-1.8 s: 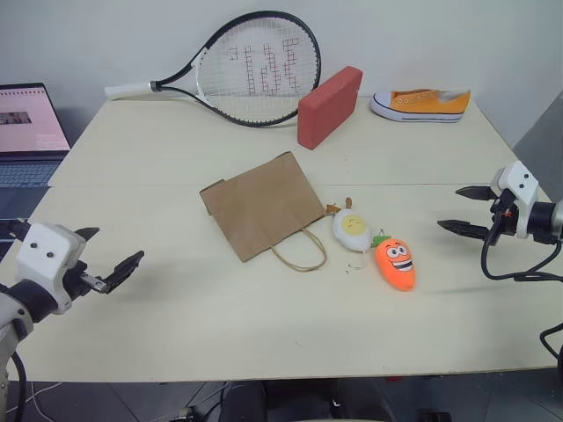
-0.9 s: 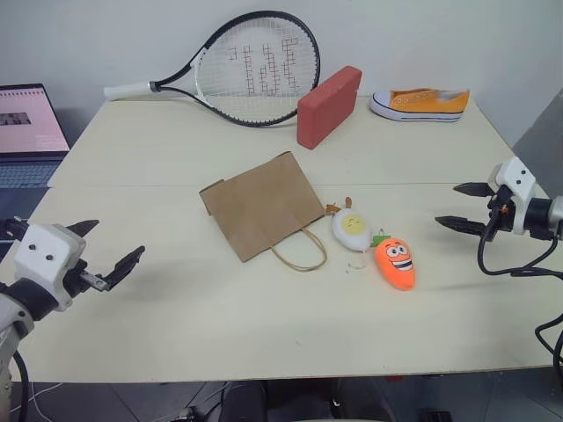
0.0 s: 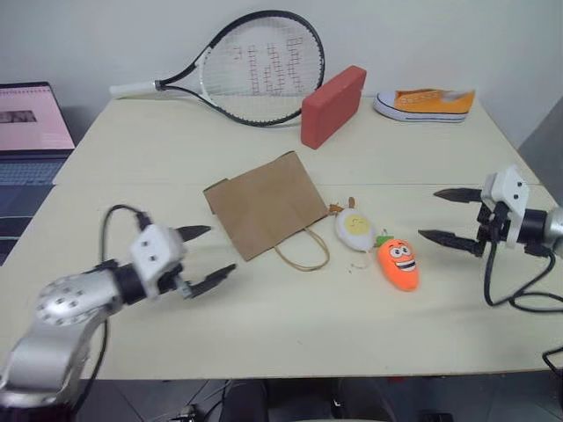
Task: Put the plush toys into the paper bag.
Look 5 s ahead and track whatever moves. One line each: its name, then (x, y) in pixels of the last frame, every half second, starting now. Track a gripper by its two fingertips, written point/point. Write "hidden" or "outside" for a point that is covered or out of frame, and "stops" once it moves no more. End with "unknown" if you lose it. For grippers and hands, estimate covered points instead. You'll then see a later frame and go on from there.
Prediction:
left gripper: (212, 228)/(236, 266) (275, 235)/(290, 273) (317, 247)/(323, 271) (322, 256)/(323, 259) (319, 245)/(320, 248) (318, 250)/(319, 254) (317, 255)/(319, 260) (303, 238)/(305, 242) (306, 224)/(307, 228) (311, 211)/(312, 215) (307, 204)/(309, 208)
right gripper: (433, 194)/(418, 231) (400, 233)/(389, 279) (380, 258)/(371, 308) (378, 261)/(367, 311) (373, 261)/(363, 311) (370, 261)/(360, 311) (367, 261)/(357, 310) (360, 258)/(347, 305) (331, 255)/(322, 279) (298, 244)/(294, 250) (282, 234)/(280, 238)

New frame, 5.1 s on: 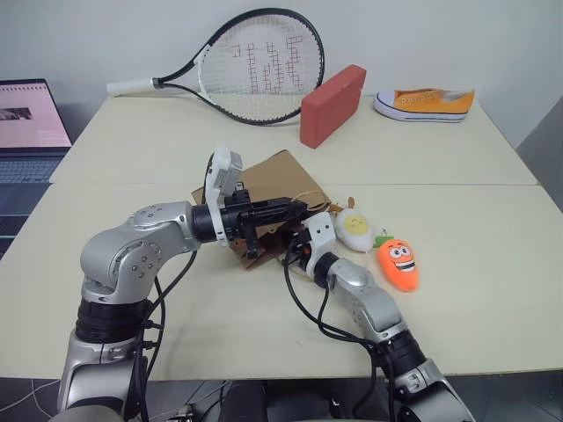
fried egg plush toy: (353, 229) (353, 229) (353, 229) (353, 229) (353, 229) (353, 229) (351, 224) (337, 224) (314, 219) (293, 209) (283, 207)
left gripper: (306, 204)/(308, 208) (268, 108)/(271, 113) (265, 103)/(267, 108) (293, 148)/(296, 153) (308, 170)/(310, 174) (311, 173)/(313, 178) (310, 176)/(312, 180) (309, 175)/(311, 179) (311, 177)/(312, 181) (314, 183)/(316, 187) (315, 183)/(317, 187)
right gripper: (281, 233)/(278, 237) (285, 231)/(281, 236) (284, 231)/(281, 236) (289, 234)/(286, 238) (342, 215)/(329, 233) (359, 227)/(347, 254) (359, 226)/(355, 239) (354, 224)/(351, 234) (332, 217)/(327, 227) (305, 208)/(300, 215) (300, 205)/(292, 219)

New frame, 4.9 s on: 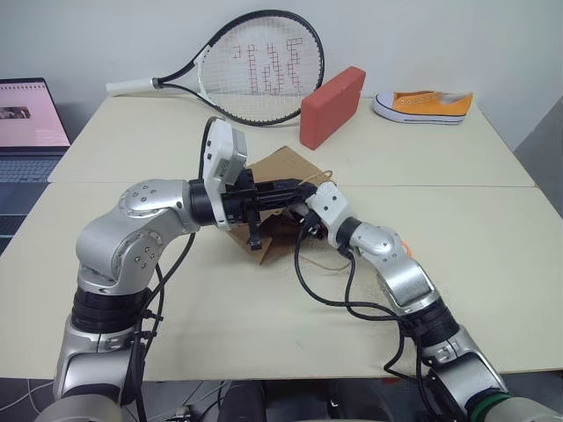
brown paper bag: (273, 205) (275, 205) (277, 206) (277, 205) (275, 205) (275, 206) (276, 208) (274, 208) (272, 207) (270, 207) (289, 199)
fried egg plush toy: (283, 207) (283, 211) (283, 214) (283, 214) (283, 214) (281, 215) (281, 218) (277, 217) (273, 217) (270, 216) (294, 209)
orange carrot plush toy: (396, 262) (396, 262) (396, 262) (394, 259) (378, 245) (314, 228) (297, 208) (296, 208) (295, 208) (295, 208) (317, 196)
left gripper: (315, 185)/(317, 189) (314, 176)/(316, 180) (314, 174)/(316, 178) (314, 177)/(315, 182) (310, 177)/(311, 181) (309, 175)/(311, 179) (312, 183)/(314, 187) (312, 179)/(314, 183) (312, 175)/(313, 179) (311, 172)/(313, 177) (307, 149)/(309, 153)
right gripper: (293, 205)/(287, 215) (328, 207)/(314, 234) (378, 226)/(357, 259) (415, 255)/(398, 274) (393, 247)/(387, 256) (330, 230)/(323, 239) (310, 204)/(305, 212) (321, 216)/(312, 232) (332, 227)/(318, 253) (342, 236)/(323, 266) (363, 210)/(350, 231)

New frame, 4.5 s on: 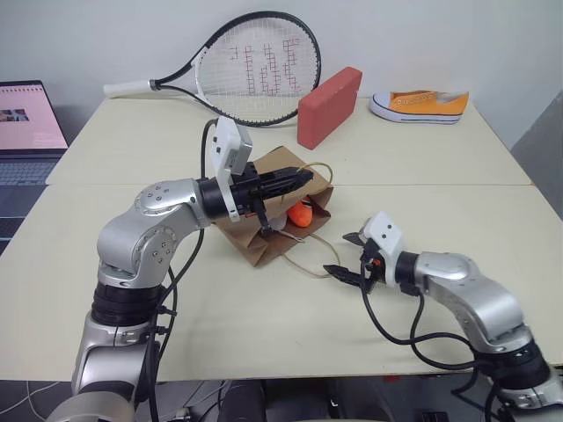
brown paper bag: (270, 207) (289, 199) (308, 191) (326, 186) (330, 189) (333, 193) (336, 193) (339, 193) stops
fried egg plush toy: (270, 216) (294, 209) (318, 202) (339, 201) hidden hidden hidden hidden hidden hidden hidden
orange carrot plush toy: (295, 208) (317, 196) (339, 185) (360, 178) hidden hidden hidden hidden hidden hidden hidden
left gripper: (311, 172)/(313, 177) (307, 149)/(309, 153) (303, 126)/(305, 130) (305, 108)/(308, 113) (300, 109)/(312, 124) (295, 109)/(317, 135) (267, 152)/(289, 181) (270, 173)/(289, 199) (282, 174)/(298, 199) (289, 178)/(308, 207) (297, 181)/(316, 201)
right gripper: (342, 236)/(323, 266) (363, 210)/(350, 231) (384, 184)/(377, 195) (401, 163)/(398, 167) (412, 149)/(396, 160) (422, 134)/(394, 154) (416, 162)/(399, 203) (401, 191)/(389, 241) (394, 205)/(383, 254) (395, 207)/(386, 257) (394, 204)/(383, 253)

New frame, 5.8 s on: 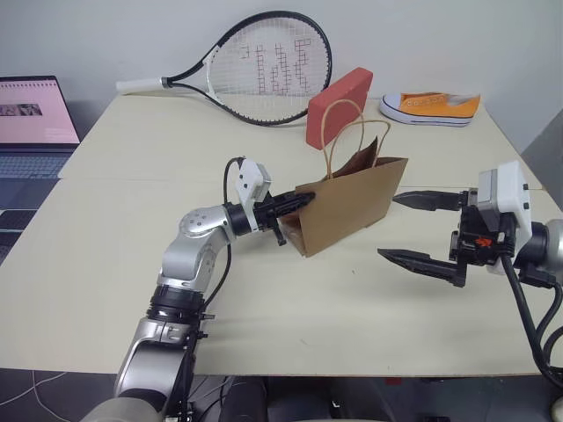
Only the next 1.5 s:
brown paper bag: (343, 196) (360, 230) stops
left gripper: (311, 192)/(315, 195) (318, 207)/(322, 211) (308, 204)/(312, 221) (240, 203)/(249, 232)
right gripper: (391, 199)/(377, 250) (442, 227)/(426, 281) (453, 222)/(432, 276) (480, 193)/(459, 244)

